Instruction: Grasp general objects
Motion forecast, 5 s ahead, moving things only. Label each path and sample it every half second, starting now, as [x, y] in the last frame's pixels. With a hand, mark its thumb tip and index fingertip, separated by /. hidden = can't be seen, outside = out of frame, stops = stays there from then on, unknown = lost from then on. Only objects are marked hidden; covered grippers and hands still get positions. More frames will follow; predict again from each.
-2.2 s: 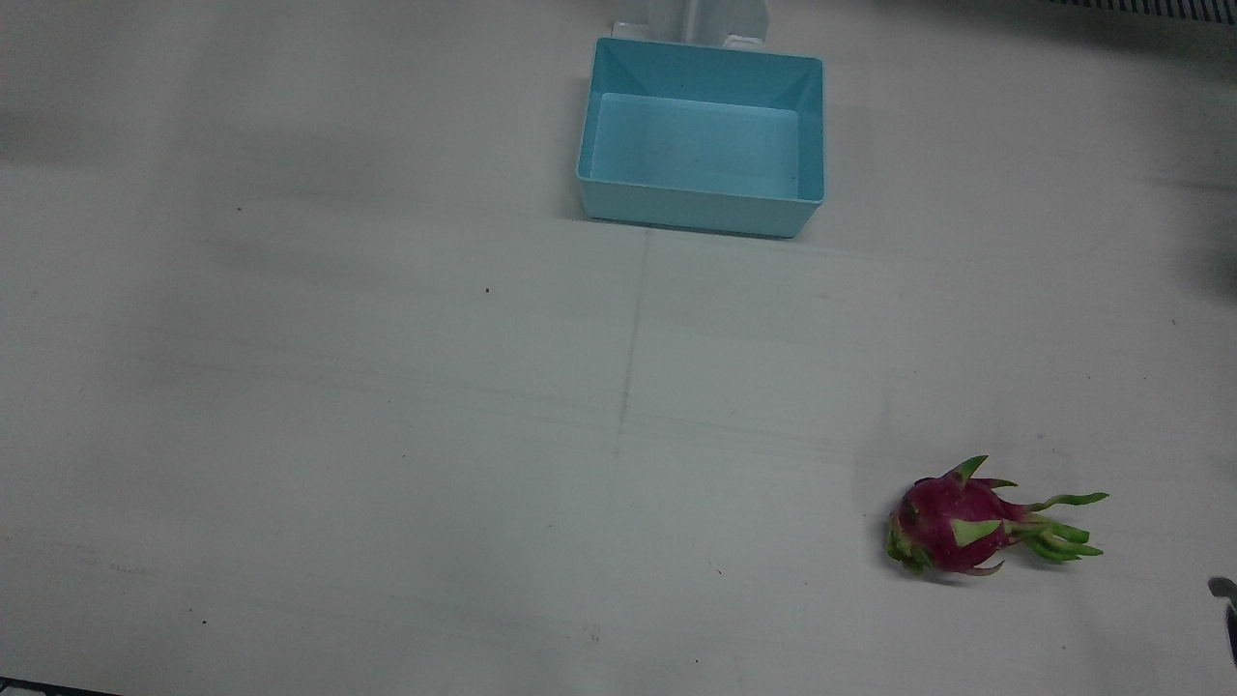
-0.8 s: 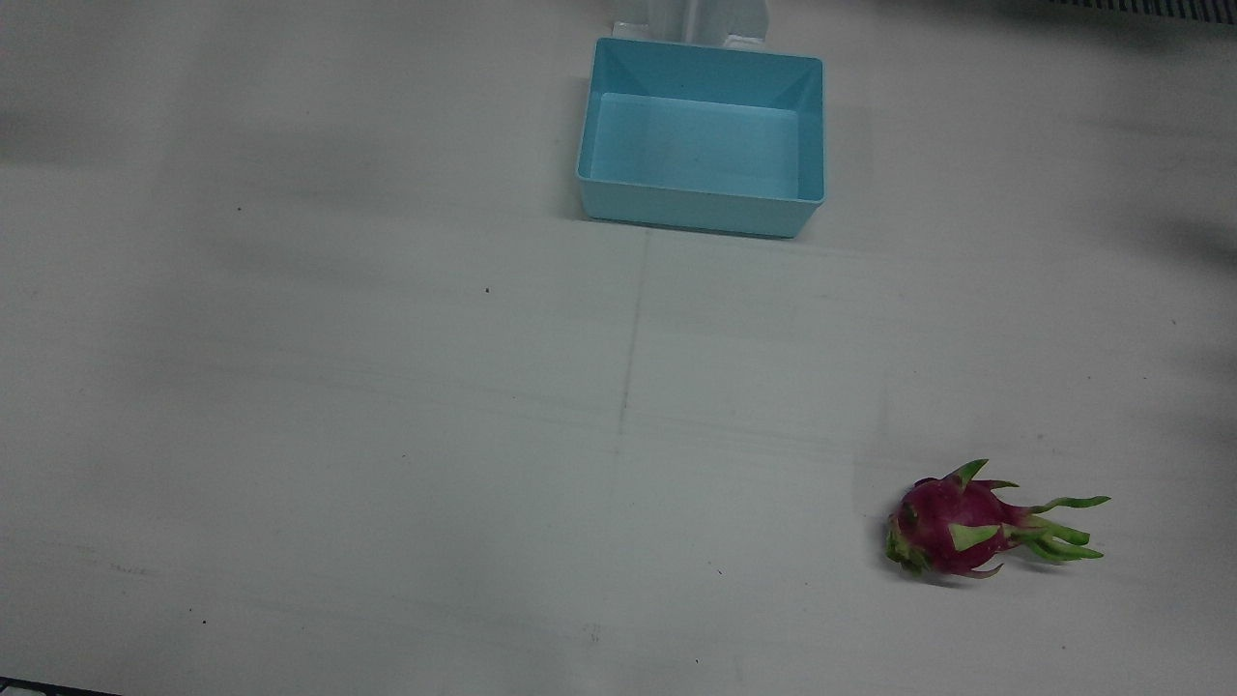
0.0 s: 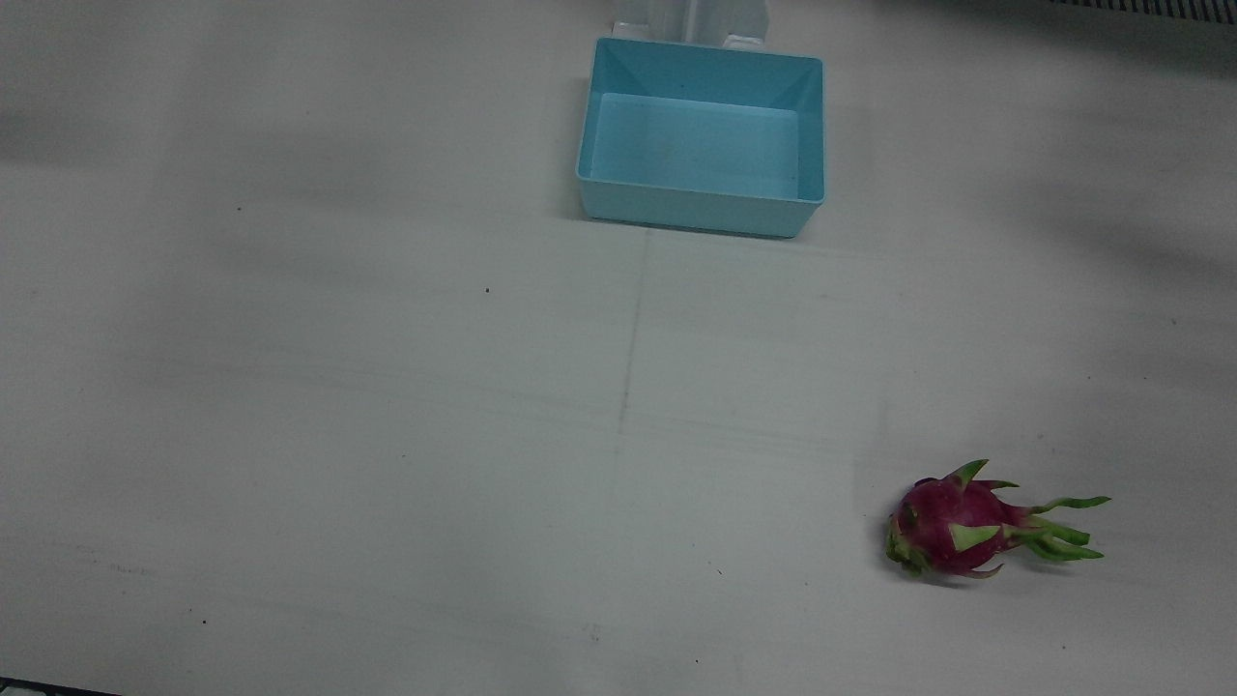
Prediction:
robot hand: outside outside [1017, 391]/[934, 460] [932, 404]/[840, 484] [937, 430]/[860, 530] [957, 458]/[898, 578] [950, 465]/[893, 594] [935, 460]/[891, 608] [928, 446]/[935, 643] [930, 442]/[936, 636] [932, 437]/[937, 628]

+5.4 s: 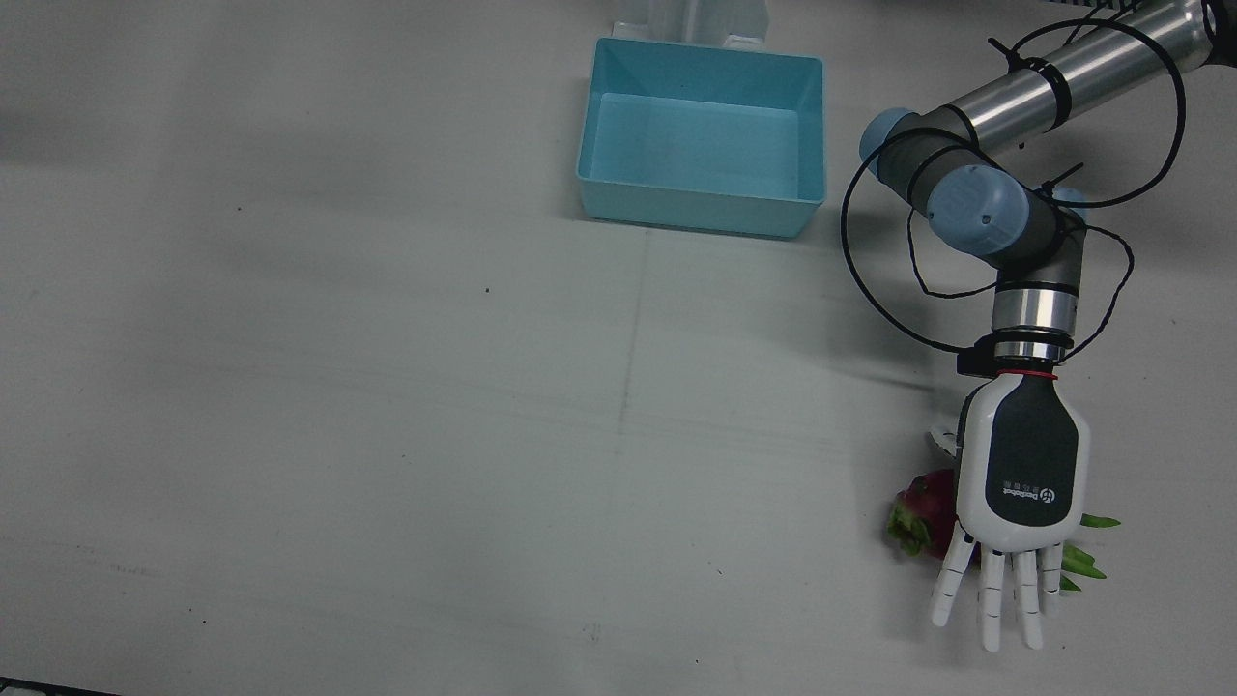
dragon fruit: [974, 522] [974, 522] [975, 520] [975, 518] [976, 515] [974, 490] [971, 453] [963, 412] [946, 359] [929, 306] [900, 237]
robot hand: [934, 433]/[937, 623] [935, 434]/[947, 623] [940, 437]/[948, 614] [947, 439]/[943, 598] [954, 442]/[937, 583] [950, 417]/[931, 554] [939, 379]/[925, 519] [935, 338]/[912, 471] [949, 287]/[884, 393] [962, 237]/[856, 315] [951, 178]/[823, 226]

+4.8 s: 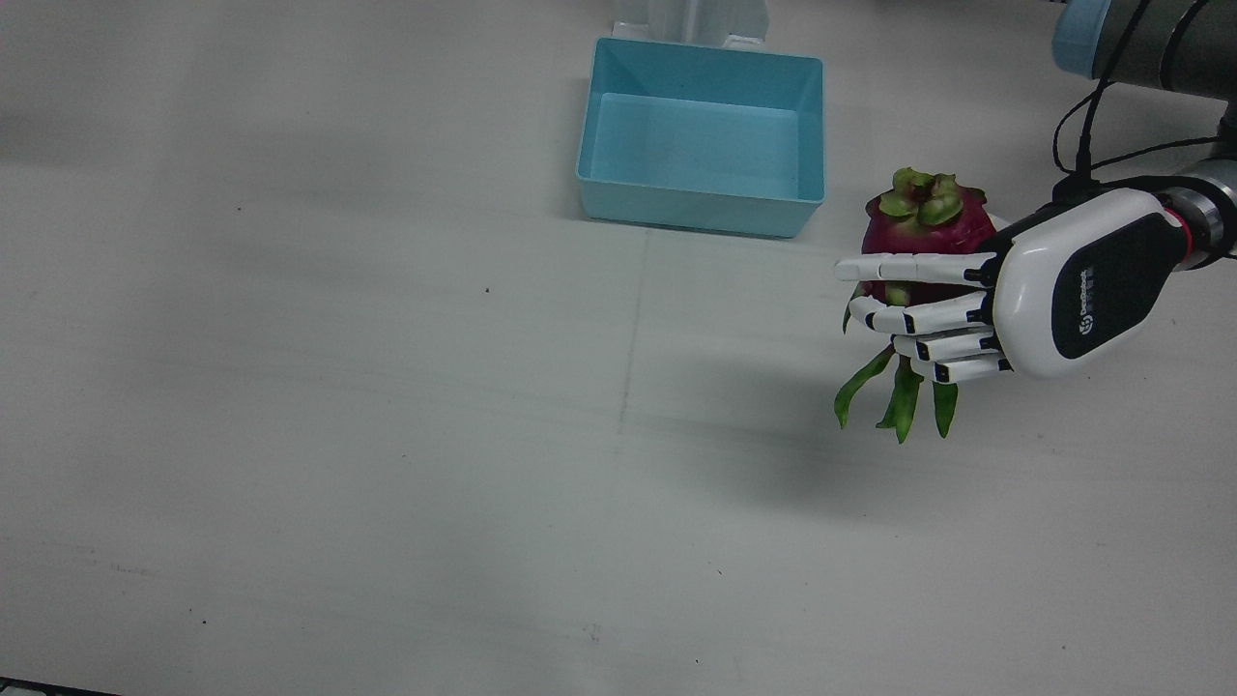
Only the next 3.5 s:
dragon fruit: [918, 275] [874, 182] [830, 94] [793, 57] [756, 20] [738, 42] [728, 93] [719, 144]
robot hand: [970, 207]/[839, 269] [921, 134]/[800, 162] [872, 65]/[761, 62] [833, 37]/[726, 35] [793, 9]/[691, 9] [774, 1]/[666, 0] [764, 3]/[644, 0] [754, 5]/[623, 0]

